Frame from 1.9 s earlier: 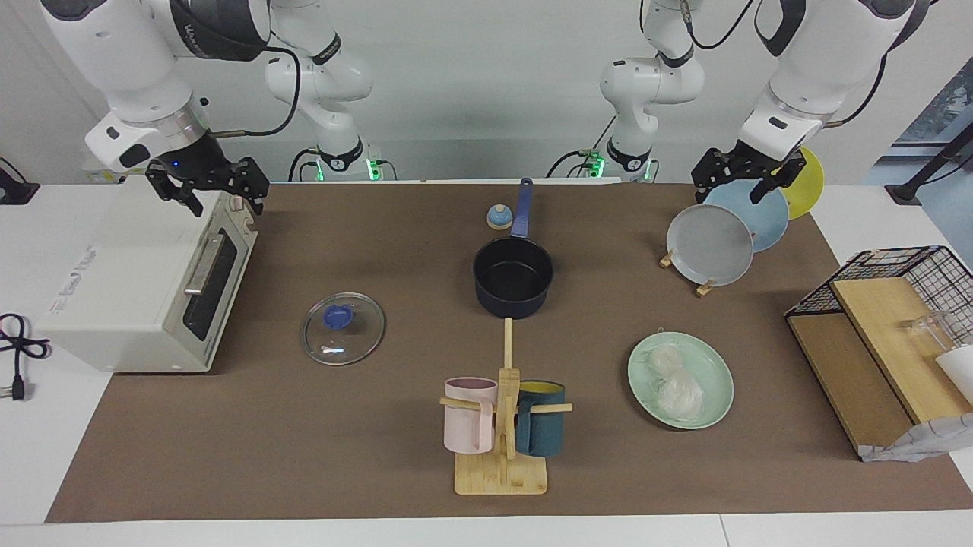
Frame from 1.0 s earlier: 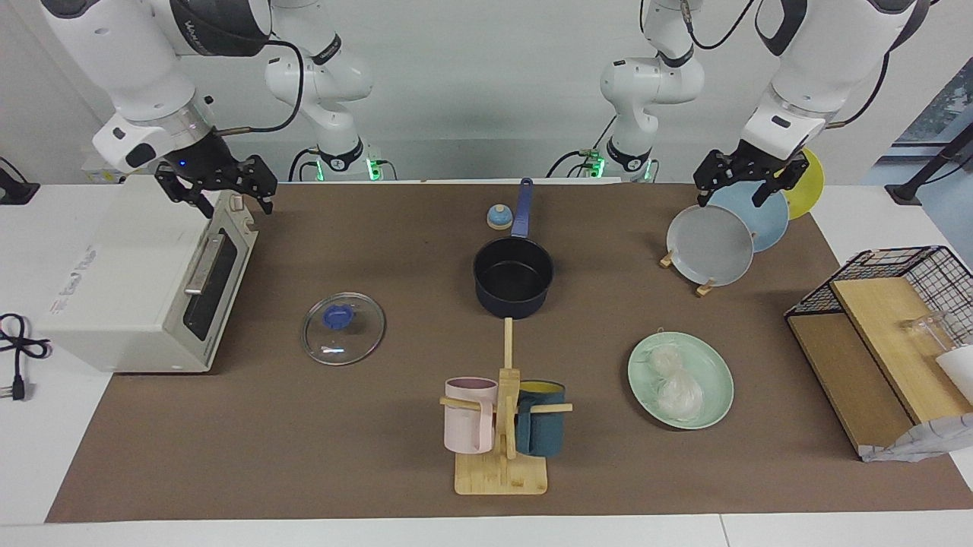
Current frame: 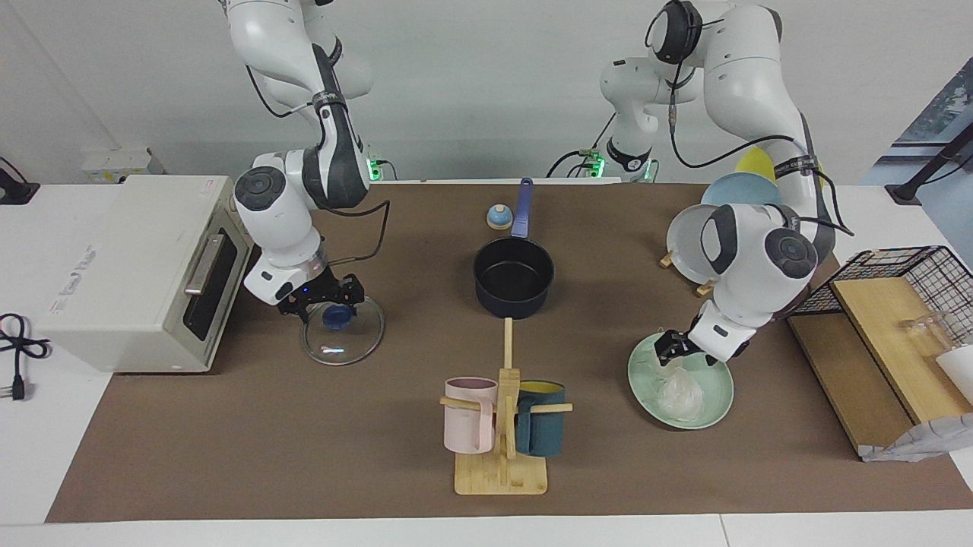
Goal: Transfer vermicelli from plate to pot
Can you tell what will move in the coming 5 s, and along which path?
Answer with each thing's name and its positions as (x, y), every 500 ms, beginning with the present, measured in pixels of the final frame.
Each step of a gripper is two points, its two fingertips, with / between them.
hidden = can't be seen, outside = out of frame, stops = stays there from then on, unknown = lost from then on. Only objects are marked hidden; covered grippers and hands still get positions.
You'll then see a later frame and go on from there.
white vermicelli bundle: (675, 384) (678, 387) (684, 385) (689, 352) (602, 226) (513, 250) (511, 276) (514, 279) stops
glass lid with blue knob: (342, 328) (342, 328) (342, 328) (342, 328) (341, 328) (347, 323) (353, 302) (388, 290) (434, 275) (502, 256) (513, 267)
robot's left gripper: (665, 365)/(709, 364) (658, 373)/(702, 377) (672, 378)/(686, 379) (685, 338)/(697, 339) (592, 208)/(604, 208) (493, 235)/(504, 235) (499, 266)/(509, 266) (506, 279)/(519, 280) (552, 228)/(597, 230) (678, 210)/(727, 212) (689, 205)/(739, 205)
robot's right gripper: (309, 320)/(353, 313) (312, 323)/(355, 318) (316, 325)/(358, 320) (320, 326)/(356, 321) (324, 326)/(353, 322) (331, 319)/(362, 313) (332, 297)/(366, 290) (366, 285)/(399, 279) (411, 270)/(444, 265) (489, 245)/(520, 242) (500, 259)/(529, 257)

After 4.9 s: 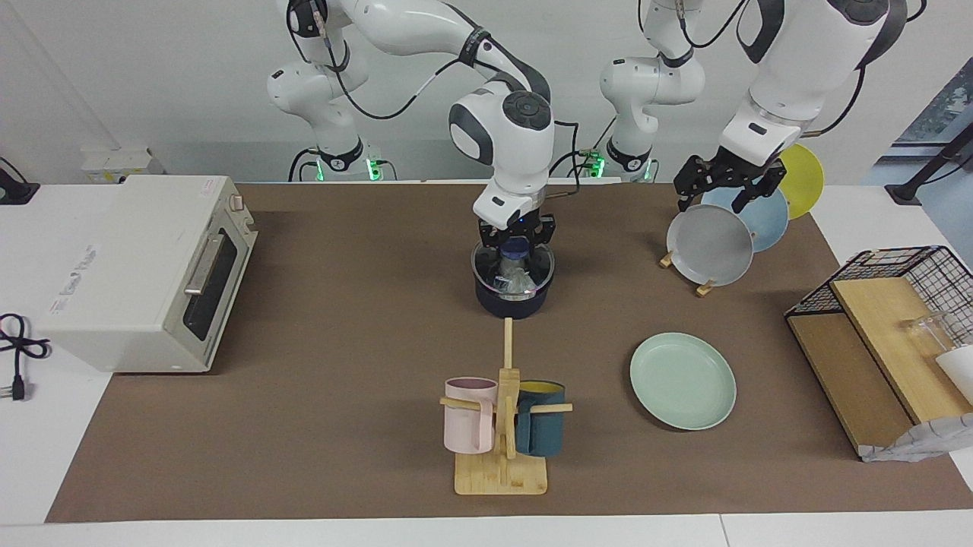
robot's right gripper: (500, 256)/(529, 255) (500, 264)/(529, 263) (500, 264)/(530, 263) (502, 263)/(531, 263) (500, 262)/(529, 263) (494, 262)/(531, 263) (426, 272)/(474, 273) (289, 250)/(345, 248) (217, 230)/(275, 228) (203, 227)/(259, 223) (208, 217)/(264, 213)

